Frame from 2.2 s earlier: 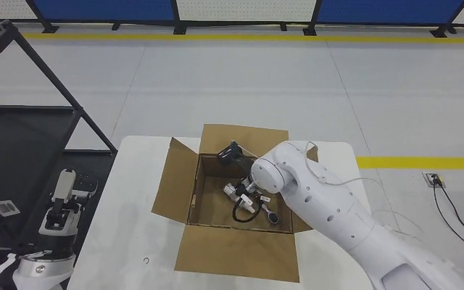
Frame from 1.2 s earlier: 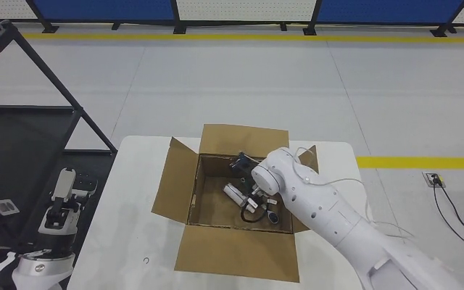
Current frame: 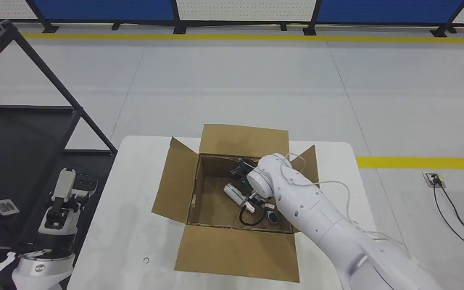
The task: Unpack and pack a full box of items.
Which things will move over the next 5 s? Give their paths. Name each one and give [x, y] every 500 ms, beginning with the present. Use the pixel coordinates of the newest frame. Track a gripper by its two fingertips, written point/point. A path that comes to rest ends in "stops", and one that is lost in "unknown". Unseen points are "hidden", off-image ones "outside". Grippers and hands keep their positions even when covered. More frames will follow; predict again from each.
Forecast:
green-handled ratchet wrench: [260, 200] [260, 200] [255, 196] [250, 193] [245, 189] [273, 180] [310, 172] [343, 177] [354, 187] [345, 194] [342, 198]
robot's right gripper: [253, 204]/[266, 192] [254, 205]/[264, 196] [255, 205]/[262, 199] [254, 195]/[256, 194] [243, 191]/[245, 188] [264, 174]/[267, 172] [305, 166]/[308, 165] [346, 178]/[350, 178] [354, 188]/[357, 188] [342, 195]/[345, 195] [340, 200]/[343, 200]

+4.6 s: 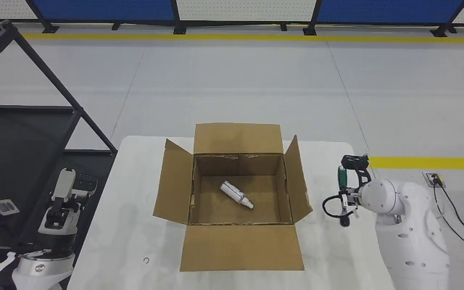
robot's right gripper: [341, 196]/[343, 196] [340, 201]/[343, 201] [337, 203]/[343, 203] [333, 196]/[351, 198] [333, 177]/[360, 176] [283, 173]/[319, 152] [234, 184]/[259, 152] [220, 199]/[242, 168] [223, 203]/[244, 179] [229, 204]/[248, 185] [234, 202]/[244, 193]

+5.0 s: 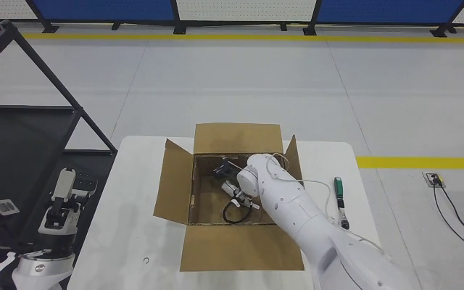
small white bottle: [236, 194] [230, 186] [222, 173] [229, 163] [271, 156] [314, 165] [332, 185] [328, 200] [324, 203] [318, 205] [311, 208]
robot's right gripper: [234, 202]/[244, 193] [230, 193]/[236, 187] [222, 183]/[227, 177] [227, 173]/[234, 165] [270, 156]/[281, 151] [319, 163]/[330, 163] [327, 192]/[336, 194] [321, 205]/[329, 207] [318, 205]/[330, 208] [320, 204]/[336, 208] [319, 202]/[336, 206]

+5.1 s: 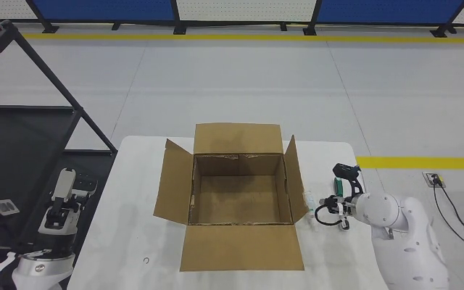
cardboard box: [239, 195] [239, 195] [235, 195] [226, 197] [218, 199] stops
small white bottle: [310, 208] [302, 209] hidden hidden [286, 210] stops
robot's right gripper: [318, 201]/[330, 204] [300, 197]/[301, 197] [282, 193]/[282, 193] [273, 194]/[274, 194] [268, 204]/[268, 204] [271, 204]/[297, 196] [270, 205]/[302, 196] [274, 200]/[307, 193] [280, 202]/[313, 198] [287, 196]/[322, 191] [315, 191]/[352, 185]

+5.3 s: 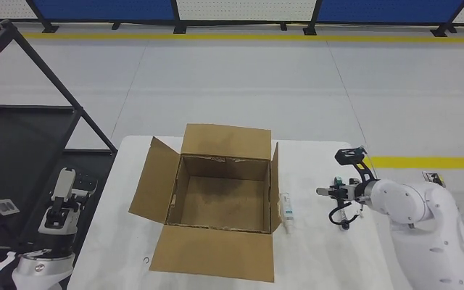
green-handled ratchet wrench: [341, 203] [341, 203] [341, 203] [341, 203] [342, 196] [342, 180] [312, 162] [261, 152] [219, 170] [217, 181] hidden
robot's left gripper: [84, 176]/[67, 171] [84, 176]/[67, 171] [84, 176]/[67, 171] [84, 176]/[67, 171] [84, 176]/[67, 171] [84, 176]/[67, 171] [84, 176]/[67, 171] [59, 184]/[35, 179] [41, 188]/[9, 185] [33, 190]/outside [31, 191]/outside
robot's right gripper: [315, 192]/[353, 186] [332, 192]/[371, 188] [334, 202]/[356, 199] [334, 205]/[352, 204] [338, 205]/[343, 204] [339, 184]/[343, 184] [319, 162]/[323, 161] [257, 153]/[261, 151] [214, 172]/[217, 169] [215, 182]/[217, 179] [227, 194]/[230, 191]

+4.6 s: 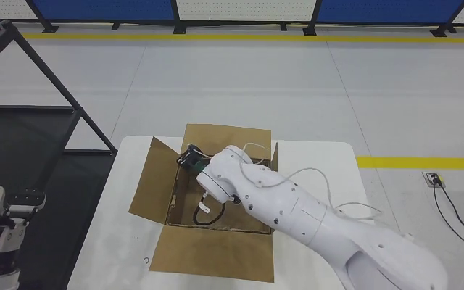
green-handled ratchet wrench: [218, 183] hidden hidden [229, 204] stops
robot's right gripper: [216, 183]/[219, 180] [229, 197]/[231, 194] [230, 204]/[232, 201] [226, 207]/[233, 199] [216, 198]/[224, 189] [197, 175]/[204, 167] [233, 180]/[249, 168] [290, 173]/[305, 168] [262, 198]/[272, 190] [260, 197]/[275, 185] [287, 200]/[306, 193]

